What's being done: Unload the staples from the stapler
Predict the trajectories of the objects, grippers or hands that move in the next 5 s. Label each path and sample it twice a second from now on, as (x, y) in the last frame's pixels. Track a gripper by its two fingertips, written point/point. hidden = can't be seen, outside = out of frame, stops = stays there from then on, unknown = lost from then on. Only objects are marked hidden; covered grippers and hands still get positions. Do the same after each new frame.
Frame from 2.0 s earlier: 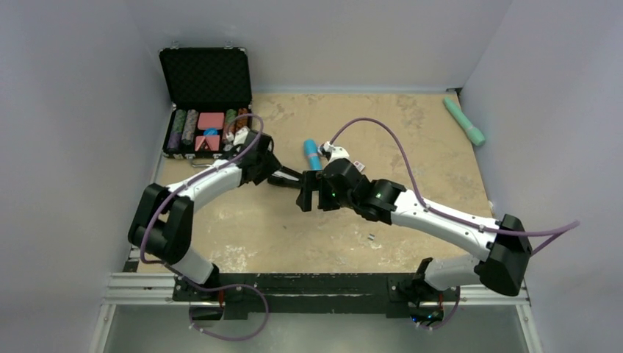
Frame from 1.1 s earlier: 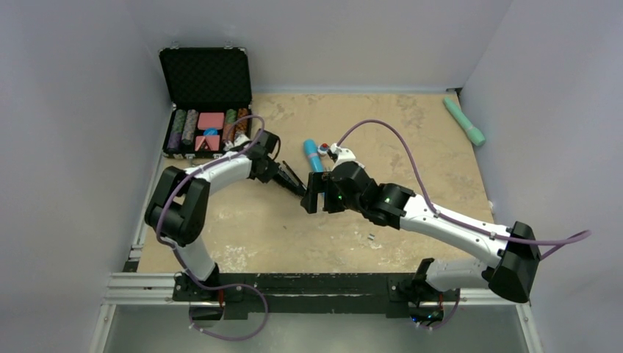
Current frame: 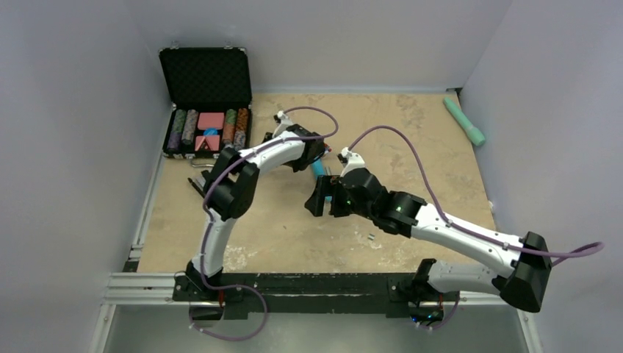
blue toy microphone: (317, 171) (317, 171) (317, 171) (317, 170) (316, 169) (306, 168) (295, 168) (286, 168) (278, 169) (273, 170) (271, 170)
robot's left gripper: (249, 156)/(249, 156) (245, 168)/(266, 171) (277, 189)/(299, 192) (313, 195)/(333, 198) (332, 195)/(345, 196) (316, 186)/(329, 187) (318, 170)/(331, 169) (320, 171)/(330, 169) (324, 171)/(329, 170) stops
robot's right gripper: (306, 204)/(331, 201) (317, 188)/(344, 186) (340, 204)/(367, 209) (343, 194)/(368, 202) (345, 193)/(371, 201) (345, 191)/(370, 198) (346, 190)/(371, 197) (346, 190)/(370, 196) (344, 190)/(368, 196) (346, 189)/(369, 195) (350, 188)/(375, 194)

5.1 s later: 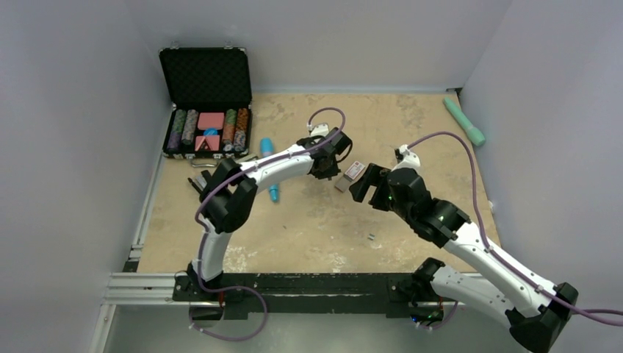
robot's left gripper: (328, 175)/(331, 174) (344, 185)/(346, 184) (345, 184)/(348, 182) (336, 181)/(339, 180) (337, 178)/(340, 176) (335, 178)/(342, 176) (331, 168)/(346, 165) (332, 182)/(346, 194) (363, 212)/(363, 231) (374, 222)/(371, 238) (377, 230)/(373, 243)
robot's right gripper: (351, 187)/(376, 193) (356, 187)/(381, 193) (358, 187)/(383, 193) (359, 187)/(383, 194) (358, 187)/(383, 194) (358, 188)/(383, 194) (365, 176)/(391, 186) (367, 158)/(393, 160) (402, 161)/(425, 159) (418, 154)/(440, 147) (407, 159)/(429, 152)

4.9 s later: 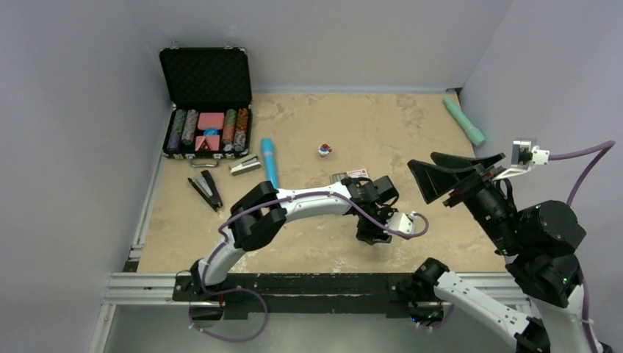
robot's left gripper: (377, 230)/(373, 244) (374, 231)/(370, 242) (373, 231)/(370, 242) (374, 232)/(371, 241) (374, 233)/(373, 239) (374, 233)/(373, 236) (364, 233)/(364, 235) (346, 226)/(347, 228) (349, 203)/(350, 205) (347, 175)/(349, 177) (344, 178)/(345, 181)
robot's right gripper: (409, 158)/(431, 150) (402, 161)/(424, 153) (401, 160)/(423, 152) (402, 161)/(423, 153) (402, 162)/(423, 155) (399, 164)/(420, 156) (394, 162)/(414, 157) (377, 162)/(398, 159) (379, 162)/(400, 160) stops

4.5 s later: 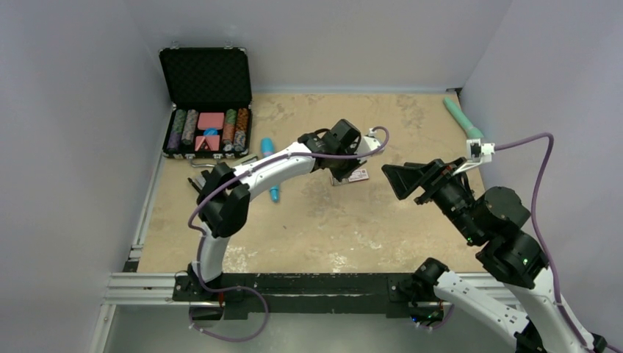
robot's left gripper: (348, 174)/(349, 176) (344, 178)/(345, 181) (345, 177)/(346, 179) (343, 176)/(344, 178) (340, 177)/(341, 179) (338, 177)/(339, 179) (337, 175)/(339, 180) (337, 171)/(340, 178) (336, 163)/(340, 169) (335, 180)/(336, 181) (337, 179)/(338, 180)

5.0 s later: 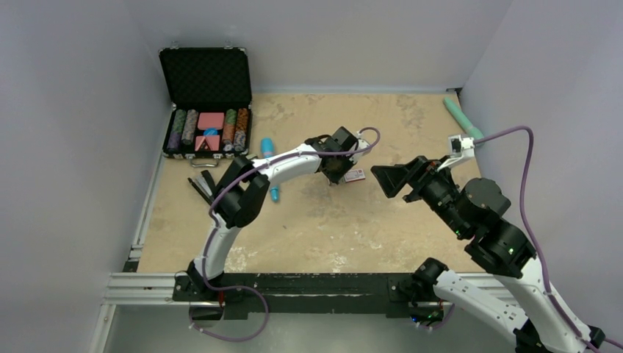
robot's left gripper: (337, 179)/(338, 180) (336, 177)/(337, 178) (339, 175)/(340, 176) (338, 176)/(338, 177) (325, 160)/(341, 174) (307, 175)/(321, 180) (309, 171)/(317, 173) (318, 180)/(318, 180) (320, 184)/(320, 184) (325, 181)/(325, 181) (327, 182)/(327, 182)
robot's right gripper: (372, 165)/(394, 164) (372, 166)/(394, 164) (374, 166)/(396, 165) (374, 166)/(396, 164) (366, 150)/(394, 154) (375, 126)/(402, 136) (386, 152)/(388, 153) (374, 172)/(374, 172) (370, 170)/(370, 170) (363, 172)/(363, 172) (361, 171)/(361, 171)

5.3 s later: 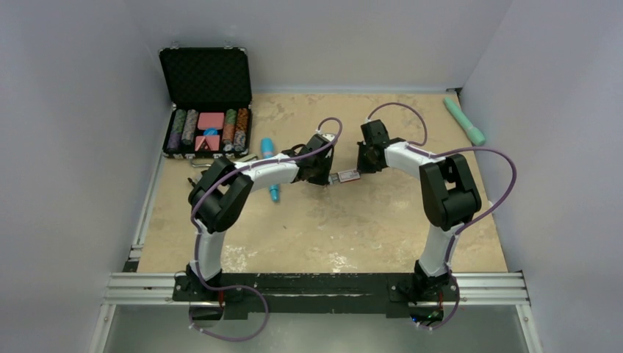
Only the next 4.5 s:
robot's left gripper: (327, 182)/(327, 182) (328, 183)/(328, 183) (328, 183)/(328, 183) (330, 183)/(330, 183) (323, 170)/(323, 170) (308, 188)/(308, 188) (314, 189)/(314, 189) (316, 185)/(316, 185) stops
robot's right gripper: (360, 171)/(360, 171) (356, 173)/(356, 173) (354, 173)/(354, 173) (350, 174)/(350, 174) (348, 174)/(351, 174) (353, 172)/(355, 172) (354, 175)/(354, 175) (352, 174)/(352, 174) (351, 174)/(351, 174) (343, 174)/(343, 174)

